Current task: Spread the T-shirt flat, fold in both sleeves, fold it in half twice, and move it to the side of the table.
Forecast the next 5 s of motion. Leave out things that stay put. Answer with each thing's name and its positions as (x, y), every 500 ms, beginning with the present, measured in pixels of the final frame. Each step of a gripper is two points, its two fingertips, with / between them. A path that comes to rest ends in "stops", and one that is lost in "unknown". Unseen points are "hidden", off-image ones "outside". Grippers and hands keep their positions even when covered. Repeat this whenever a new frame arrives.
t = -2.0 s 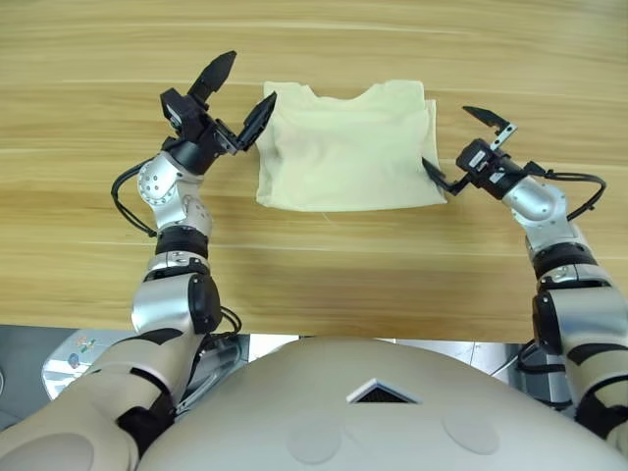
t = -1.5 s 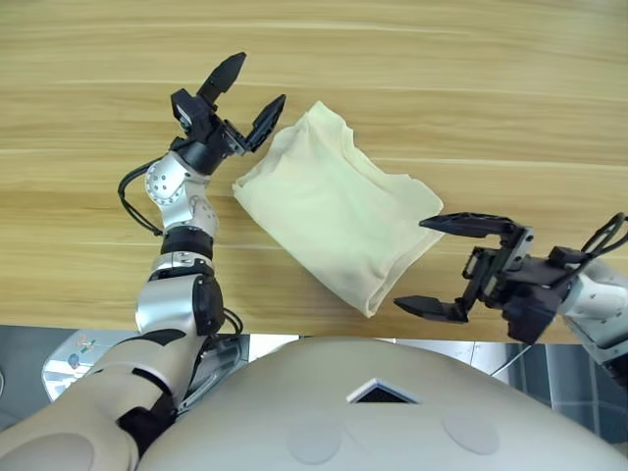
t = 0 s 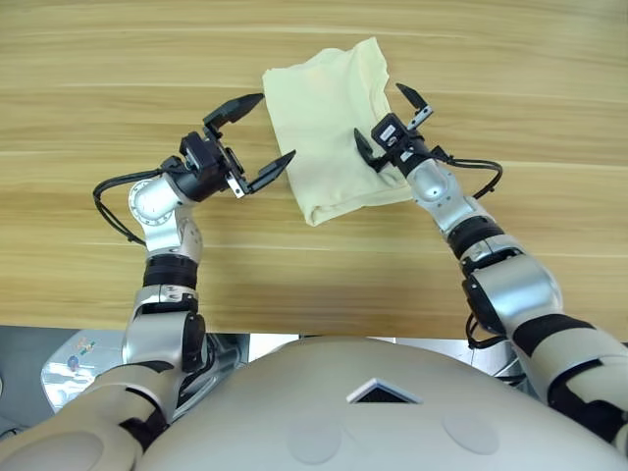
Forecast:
pale yellow T-shirt: (336, 133) (330, 150) (325, 166) (320, 183) (320, 183) (320, 183) (319, 183) (321, 188) (326, 209) (331, 231) (332, 199)
left gripper: (264, 94)/(295, 151) (264, 143)/(282, 194) (265, 191)/(269, 237) (265, 239)/(256, 281) (270, 231)/(262, 271) (275, 242)/(269, 264) (272, 250)/(269, 260) (275, 262)/(273, 266) (283, 285)/(281, 289) (285, 288)/(283, 293) (279, 202)/(278, 206)
right gripper: (354, 128)/(395, 83) (375, 182)/(405, 135) (396, 237)/(414, 187) (417, 291)/(423, 239) (375, 272)/(379, 219) (365, 269)/(363, 226) (360, 263)/(358, 244) (365, 262)/(362, 258) (382, 277)/(378, 273) (393, 279)/(390, 275) (397, 197)/(395, 192)

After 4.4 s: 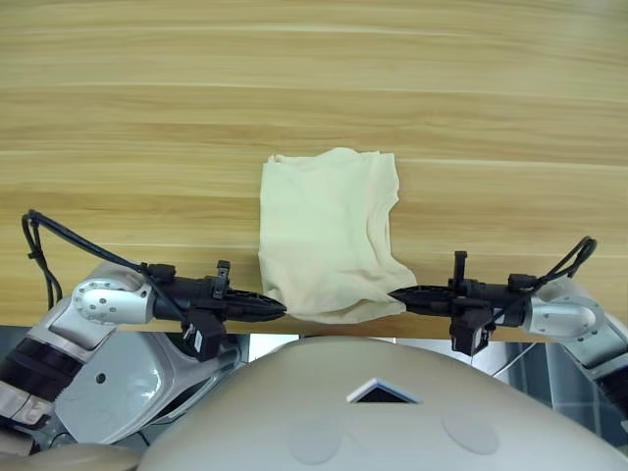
pale yellow T-shirt: (331, 237) (333, 203) (331, 182) (329, 160) (330, 153) (324, 144) (324, 144) (326, 142) (339, 131) (446, 138) (585, 169)
left gripper: (286, 308)/(285, 313) (279, 210)/(278, 215) (280, 168)/(279, 173) (282, 126)/(280, 131) (259, 95)/(269, 112) (207, 22)/(211, 33) (305, 118)/(306, 122) (298, 128)/(298, 132) (293, 136)/(293, 140) (289, 140)/(289, 144) (282, 141)/(282, 145)
right gripper: (391, 297)/(388, 293) (399, 204)/(397, 199) (388, 168)/(387, 162) (377, 132)/(377, 126) (395, 125)/(410, 114) (444, 101)/(470, 110) (357, 76)/(385, 45) (322, 109)/(333, 95) (326, 121)/(328, 118) (451, 134)/(455, 132) (577, 162)/(581, 160)

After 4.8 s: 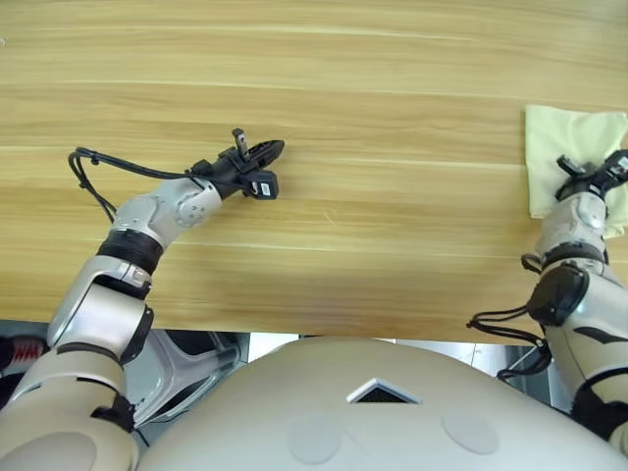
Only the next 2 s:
left gripper: (284, 141)/(284, 145) (277, 134)/(278, 139) (255, 109)/(256, 113) (193, 98)/(195, 102) (171, 101)/(174, 105)
right gripper: (579, 169)/(584, 167) (583, 125)/(587, 123) (590, 10)/(596, 10) (473, 58)/(478, 57) (422, 89)/(426, 89)

